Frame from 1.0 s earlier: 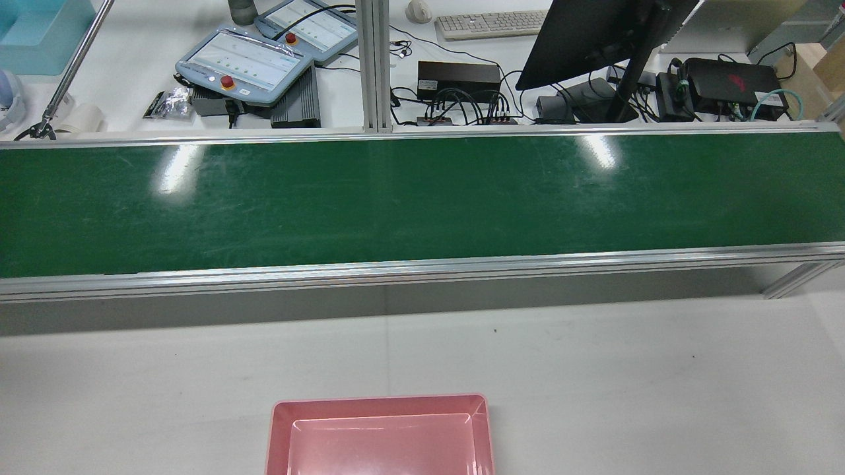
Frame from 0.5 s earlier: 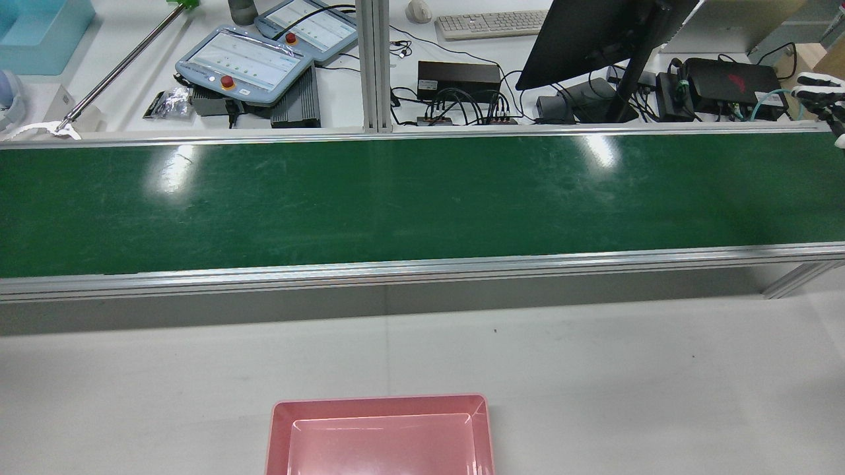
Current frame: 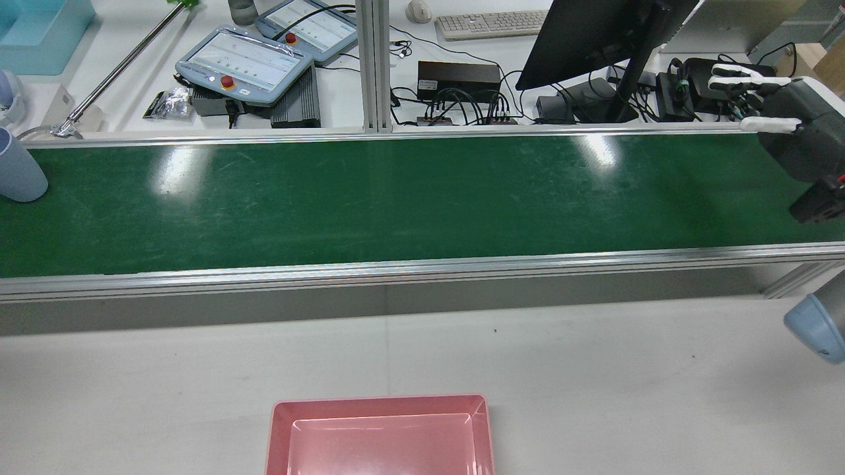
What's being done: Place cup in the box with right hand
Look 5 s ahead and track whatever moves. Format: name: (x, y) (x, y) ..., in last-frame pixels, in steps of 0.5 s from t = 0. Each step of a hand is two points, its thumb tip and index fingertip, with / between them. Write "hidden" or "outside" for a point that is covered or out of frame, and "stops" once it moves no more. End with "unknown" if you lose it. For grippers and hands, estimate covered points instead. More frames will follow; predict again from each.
light blue plastic cup: (7, 164) (70, 161) (139, 158) (202, 157) (272, 154) (339, 153) (405, 151) (469, 149) (527, 148) (585, 147) (642, 145)
five-fingered robot hand: (742, 123)/(709, 82) (656, 124)/(640, 90) (643, 148)/(626, 104) (640, 154)/(629, 107) (634, 158)/(626, 108) (626, 164)/(619, 112) (618, 175)/(611, 121) (618, 178)/(607, 124) (619, 175)/(608, 122) (620, 170)/(610, 119) (621, 165)/(613, 116)

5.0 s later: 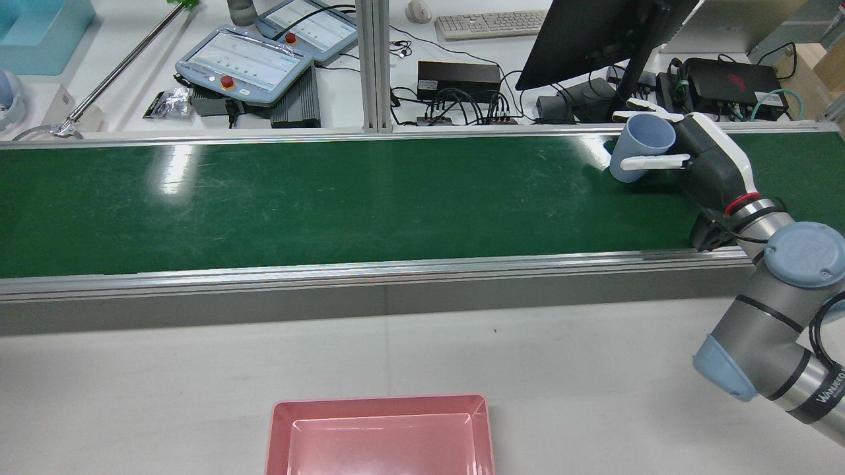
light blue plastic cup: (642, 145) (675, 138) (684, 131) (622, 168) (500, 314) (456, 387) (433, 424) hidden hidden hidden hidden
five-fingered robot hand: (621, 165)/(613, 116) (646, 146)/(641, 109) (663, 121)/(648, 92) (598, 172)/(574, 124) (474, 338)/(449, 278) (432, 420)/(408, 344) (426, 453)/(395, 354) (456, 437)/(408, 310) (599, 287)/(548, 195) (706, 174)/(652, 110) outside

